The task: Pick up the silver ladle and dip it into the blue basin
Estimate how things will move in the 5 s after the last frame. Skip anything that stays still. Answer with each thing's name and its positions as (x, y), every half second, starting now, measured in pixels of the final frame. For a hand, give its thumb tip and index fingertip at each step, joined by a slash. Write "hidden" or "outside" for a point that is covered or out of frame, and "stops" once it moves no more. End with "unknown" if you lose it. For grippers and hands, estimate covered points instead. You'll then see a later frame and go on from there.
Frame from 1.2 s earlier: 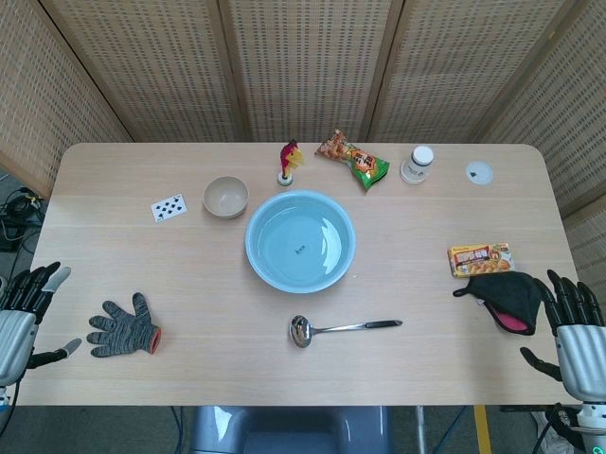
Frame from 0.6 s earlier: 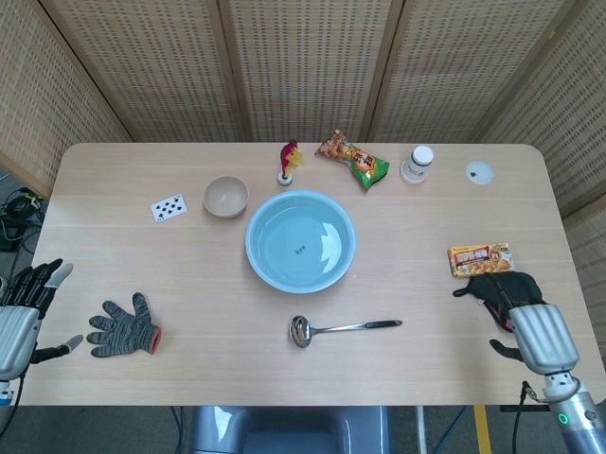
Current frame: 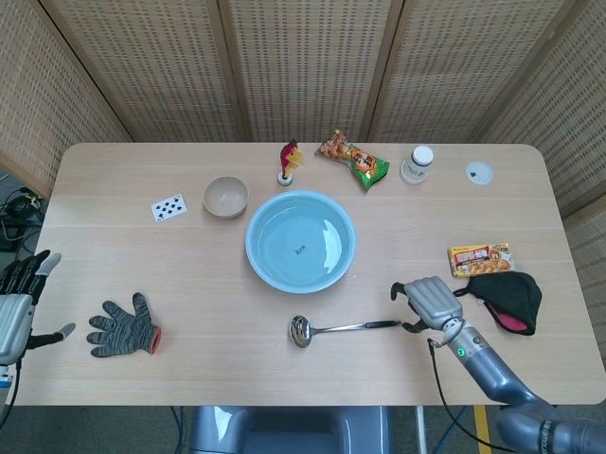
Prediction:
silver ladle with black handle: (345, 328) (345, 328) (345, 328) (345, 329) (349, 332) (359, 332) (361, 327) (342, 298) (328, 245) (338, 222) (341, 223)
left robot hand: (75, 324)/(61, 254) (69, 323)/(52, 253) (70, 323)/(53, 253) (70, 323)/(54, 253) (70, 324)/(55, 254) (72, 327)/(58, 256) (73, 326)/(59, 256) (70, 323)/(53, 253) (67, 319)/(49, 248) stops
right robot hand: (402, 324)/(393, 299) (381, 325)/(377, 312) (376, 329)/(373, 318) (374, 328)/(373, 321) (379, 330)/(378, 324) (392, 331)/(391, 325) (395, 326)/(394, 319) (381, 298)/(379, 289) (361, 244)/(358, 236) (360, 223)/(358, 215) (359, 217)/(358, 208)

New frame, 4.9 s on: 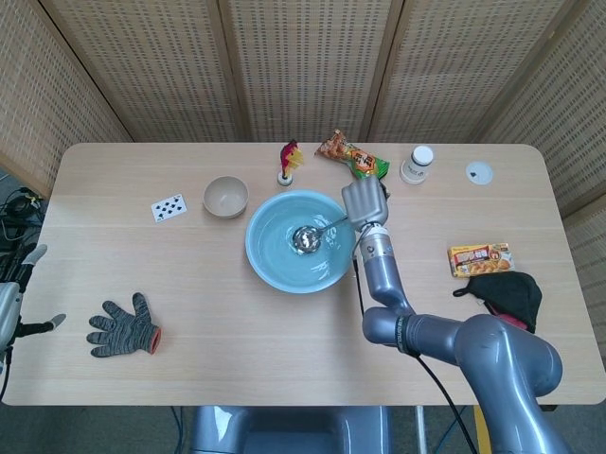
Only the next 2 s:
silver ladle with black handle: (340, 222) (346, 224) (351, 241) (357, 245) (363, 239)
right robot hand: (358, 217)/(357, 208) (364, 218)/(364, 209) (367, 236)/(367, 228) (373, 243)/(371, 235) (384, 239)/(382, 232)

